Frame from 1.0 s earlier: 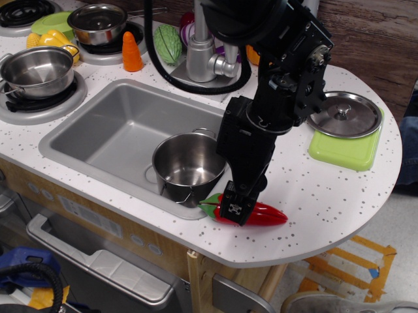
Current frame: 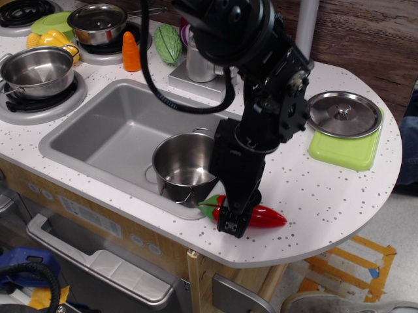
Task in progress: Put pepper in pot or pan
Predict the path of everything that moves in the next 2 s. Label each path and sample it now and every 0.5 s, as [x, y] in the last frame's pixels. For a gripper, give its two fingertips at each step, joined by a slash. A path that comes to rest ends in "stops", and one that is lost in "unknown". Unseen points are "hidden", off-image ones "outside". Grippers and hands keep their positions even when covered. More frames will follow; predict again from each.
red chili pepper: [242, 213] [239, 213] [208, 166] [190, 148] [177, 157]
black gripper: [231, 234]/[251, 202] [228, 230]/[248, 202] [195, 178]/[215, 155] [171, 161]/[195, 142] [158, 167]/[183, 150]

